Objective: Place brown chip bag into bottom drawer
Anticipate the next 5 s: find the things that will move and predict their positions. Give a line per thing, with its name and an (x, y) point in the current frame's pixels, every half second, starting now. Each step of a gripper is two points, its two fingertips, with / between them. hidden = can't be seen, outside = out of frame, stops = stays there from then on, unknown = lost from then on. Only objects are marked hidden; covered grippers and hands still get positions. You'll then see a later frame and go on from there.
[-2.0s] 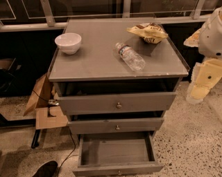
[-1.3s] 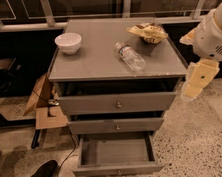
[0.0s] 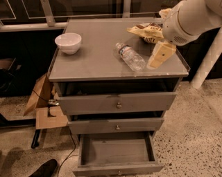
robot gripper: (151, 67)/(160, 13) (145, 60)/(156, 8) (148, 56)/(160, 6) (155, 54)/(168, 4) (161, 52)/(176, 2) (161, 52)/(177, 5) (157, 53)/(174, 10) (152, 52)/(167, 12) (151, 46)/(162, 17) (152, 41)/(158, 23) (154, 36)/(156, 28)

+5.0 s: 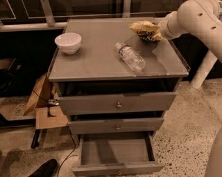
brown chip bag: (147, 31) (148, 31) (152, 25) (158, 16) (164, 6) (166, 6) (169, 2) (171, 0) (171, 1) (176, 8) (192, 25)
robot gripper: (154, 36)/(156, 28) (154, 36)/(156, 28) (159, 26)/(161, 21) (165, 13)/(167, 11) (172, 0)/(174, 0) (176, 0)/(177, 0) (180, 0)/(182, 0) (187, 0)/(189, 0) (190, 0)/(191, 0) (197, 1)/(198, 0) (212, 6)/(212, 0)

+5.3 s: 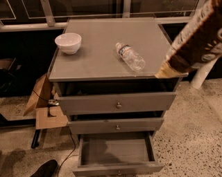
brown chip bag: (203, 37) (201, 61) (200, 85) (199, 101) (200, 111) (190, 128) (175, 148) (171, 149) (161, 148) (150, 147) (143, 148)
robot gripper: (221, 9)/(221, 1) (221, 38)/(221, 30) (221, 67)/(221, 59) (221, 86)/(221, 79) (221, 99)/(221, 92) (209, 119)/(208, 112) (190, 142)/(188, 137) (185, 143)/(184, 138) (174, 144)/(173, 138) (161, 143)/(160, 139) (152, 145)/(150, 140)

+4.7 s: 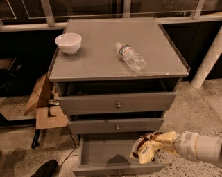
brown chip bag: (146, 147) (143, 148) (144, 148) (137, 149) (129, 152) (123, 152) (122, 151) (118, 148) (113, 147) (110, 147) (108, 146)
robot gripper: (157, 143)/(156, 139) (152, 145)/(150, 141) (152, 146)/(151, 141) (145, 147)/(144, 143) (136, 149)/(135, 145) (131, 150)/(130, 146) (129, 149)/(128, 145) (125, 146)/(124, 142) (121, 144)/(120, 140) (117, 144)/(116, 140) (116, 143)/(114, 139)

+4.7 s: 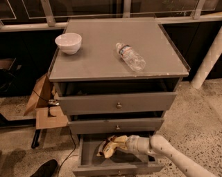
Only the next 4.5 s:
brown chip bag: (108, 147) (108, 146) (109, 145) (110, 145) (112, 145) (113, 146) stops
robot gripper: (116, 144)/(114, 140) (116, 143)/(114, 139) (117, 143)/(117, 139) (119, 143)/(119, 139) (122, 144)/(121, 140) (124, 144)/(123, 140) (125, 145)/(125, 140) stops

